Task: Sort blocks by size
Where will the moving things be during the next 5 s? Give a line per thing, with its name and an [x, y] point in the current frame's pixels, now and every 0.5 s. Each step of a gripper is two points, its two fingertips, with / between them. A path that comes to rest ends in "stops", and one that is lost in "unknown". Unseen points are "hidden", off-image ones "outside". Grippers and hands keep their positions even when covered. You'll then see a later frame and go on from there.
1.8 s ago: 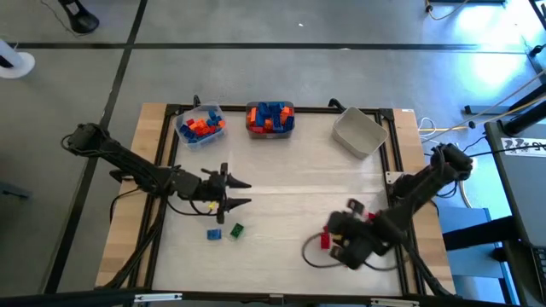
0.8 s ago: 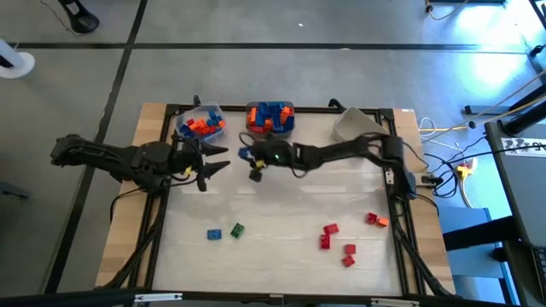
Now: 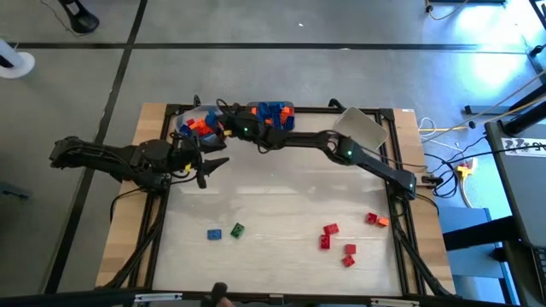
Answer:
small red block: [371, 218] [371, 218] [371, 218] [371, 218] [371, 218] hidden hidden hidden hidden hidden [293, 185]
robot's left gripper: [227, 147]/[229, 158] [227, 147]/[229, 158] [227, 148]/[229, 159] [233, 156]/[235, 167] [244, 163]/[246, 173] [248, 167]/[250, 178] [258, 175]/[259, 186] [259, 177]/[260, 188] [259, 177]/[260, 188] [259, 176]/[260, 187] [252, 168]/[253, 180]
robot's right gripper: [207, 122]/[211, 116] [207, 125]/[215, 113] [227, 117]/[234, 103] [277, 148]/[283, 131] [309, 194]/[316, 176] [356, 210]/[366, 196] [371, 219]/[379, 206] [370, 223]/[376, 209] [369, 223]/[373, 213] [360, 222]/[363, 216] [313, 206]/[316, 199]

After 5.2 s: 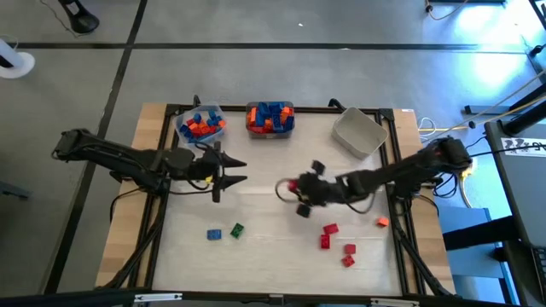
small red block: [293, 185] [263, 163] [233, 142] [209, 122] [210, 124] [210, 128] stops
robot's left gripper: [247, 165]/[248, 177] [239, 155]/[240, 166] [233, 141]/[235, 153] [233, 140]/[235, 152] [233, 140]/[235, 152] [233, 138]/[235, 150] [233, 136]/[235, 148] [235, 142]/[237, 153] [249, 160]/[251, 171] [264, 174]/[265, 185] [265, 175]/[267, 186]
robot's right gripper: [292, 190]/[295, 183] [255, 161]/[258, 154] [224, 143]/[228, 137] [205, 124]/[209, 118] [207, 120]/[215, 112] [208, 118]/[216, 109] [227, 107]/[235, 96] [262, 119]/[269, 104] [302, 173]/[305, 156] [330, 205]/[335, 189] [347, 239]/[355, 227]

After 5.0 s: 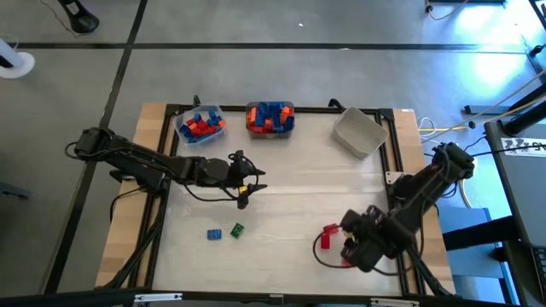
small red block: [348, 261] hidden hidden hidden hidden hidden hidden [228, 143] [216, 130] [211, 117] [214, 121]
robot's left gripper: [265, 175]/[267, 186] [265, 177]/[267, 188] [265, 177]/[267, 188] [266, 177]/[267, 188] [266, 177]/[267, 188] [259, 173]/[260, 185] [237, 155]/[237, 168] [228, 151]/[228, 163] stops
robot's right gripper: [347, 239]/[355, 227] [346, 267]/[356, 258] [346, 269]/[356, 261] [343, 265]/[353, 258] [347, 270]/[352, 265] [313, 248]/[317, 240] [264, 188]/[267, 180] [230, 156]/[234, 149] [211, 133]/[215, 126] [207, 120]/[211, 114] [207, 119]/[214, 111]

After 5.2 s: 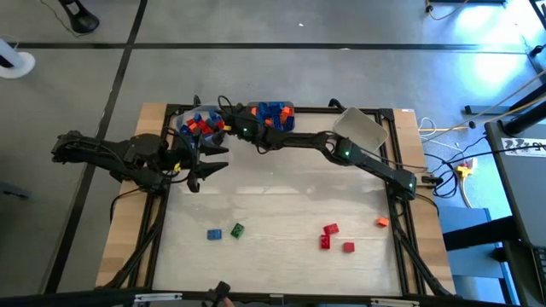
robot's left gripper: [229, 151]/[228, 163] [229, 151]/[229, 163] [229, 151]/[229, 163] [235, 156]/[235, 168] [247, 173]/[247, 185] [250, 180]/[249, 192] stops
robot's right gripper: [206, 121]/[215, 110] [210, 111]/[220, 99] [225, 101]/[235, 87] [249, 121]/[257, 102] [288, 168]/[295, 147] [320, 222]/[326, 199] [347, 225]/[353, 207] [377, 225]/[384, 209] [380, 229]/[385, 214] [381, 229]/[385, 216] [382, 227]/[383, 222]

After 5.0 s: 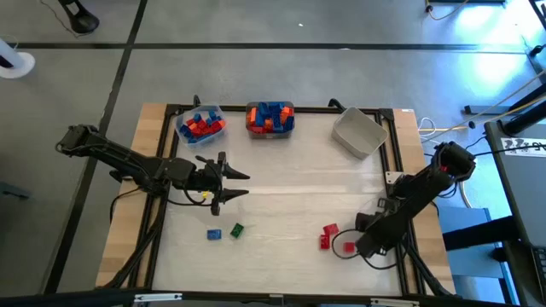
small orange block: hidden hidden hidden hidden [217, 138] [211, 136] [205, 134] [200, 132] stops
robot's left gripper: [250, 179]/[249, 191] [244, 171]/[243, 184] [233, 163]/[232, 175] [232, 163]/[231, 175] [230, 160]/[228, 173] [230, 160]/[228, 173] [230, 161]/[228, 174] [230, 160]/[228, 173] [230, 161]/[228, 174] [245, 169]/[244, 181] [266, 184]/[266, 197]
robot's right gripper: [382, 227]/[383, 222] [322, 218]/[324, 212] [277, 182]/[279, 177] [244, 160]/[246, 156] [214, 140]/[217, 135] [203, 125]/[205, 121] [205, 120]/[212, 112] [205, 117]/[213, 106] [221, 113]/[228, 99] [264, 130]/[268, 113] [305, 187]/[307, 168]

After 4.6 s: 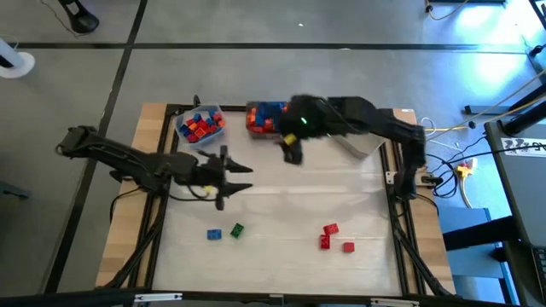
small red block: [348, 247] [348, 247] [348, 247] [348, 247] hidden hidden hidden hidden [256, 164] [235, 143] [215, 122]
robot's left gripper: [251, 171]/[250, 184] [267, 187]/[266, 200] [261, 202]/[260, 215] [262, 203]/[260, 215] [261, 203]/[260, 215] [262, 202]/[260, 215] [258, 198]/[257, 211] [234, 166]/[233, 180] [226, 156]/[225, 171] [227, 153]/[228, 167] [227, 153]/[228, 167]
robot's right gripper: [273, 141]/[276, 124] [311, 199]/[312, 179] [346, 233]/[349, 215] [350, 250]/[354, 234] [350, 255]/[353, 240] [347, 255]/[348, 243] [345, 253]/[346, 245] [291, 211]/[292, 203] [252, 167]/[255, 160] [220, 142]/[224, 136] [207, 123]/[211, 118]

